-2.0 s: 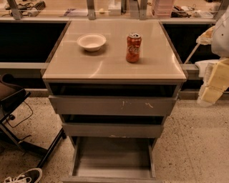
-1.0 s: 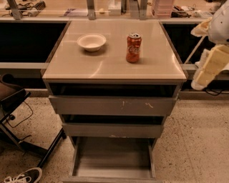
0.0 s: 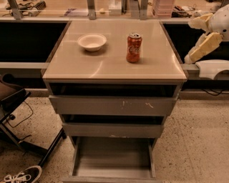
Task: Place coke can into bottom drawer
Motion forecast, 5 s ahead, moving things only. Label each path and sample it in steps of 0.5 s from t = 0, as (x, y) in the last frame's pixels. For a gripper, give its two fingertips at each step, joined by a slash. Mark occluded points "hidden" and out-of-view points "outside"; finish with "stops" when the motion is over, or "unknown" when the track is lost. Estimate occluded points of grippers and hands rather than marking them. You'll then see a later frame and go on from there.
white gripper with yellow fingers: (187, 61)/(189, 23) (184, 60)/(187, 26) (169, 55)/(172, 31) (155, 50)/(159, 32) (153, 48)/(159, 30) (149, 46)/(157, 29) (141, 43)/(154, 28) (140, 43)/(152, 30) (137, 44)/(147, 33) (133, 45)/(140, 36) (126, 45)/(135, 36)

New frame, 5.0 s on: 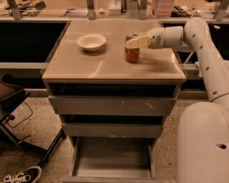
red coke can: (132, 48) (131, 49) (130, 49) (133, 49) (142, 47) (159, 38) (177, 41) (177, 50) (181, 76) (185, 103) (186, 113)
white gripper with yellow fingers: (126, 45)/(135, 36) (123, 44)/(130, 38) (122, 43)/(126, 39) (126, 42)/(129, 38) (134, 39)/(137, 34) (149, 29)/(153, 22) (164, 31)/(170, 24) (164, 41)/(170, 33) (166, 71)/(174, 61) (168, 101)/(179, 88) (169, 111)/(180, 99)

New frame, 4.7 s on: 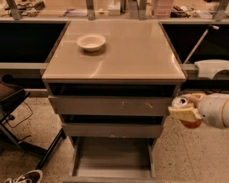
red coke can: (186, 112) (186, 114) (177, 132) (164, 158) (158, 169) (154, 167) (144, 162) (138, 160) (134, 160) (129, 162) (126, 163)
white gripper with yellow fingers: (169, 110)/(180, 98) (169, 112)/(179, 99) (161, 129)/(172, 118) (150, 154)/(161, 145) (145, 163)/(155, 155) (142, 161)/(152, 154) (134, 156)/(143, 151) (128, 154)/(137, 150) (126, 155)/(134, 151) (122, 156)/(130, 152) (120, 157)/(128, 154)

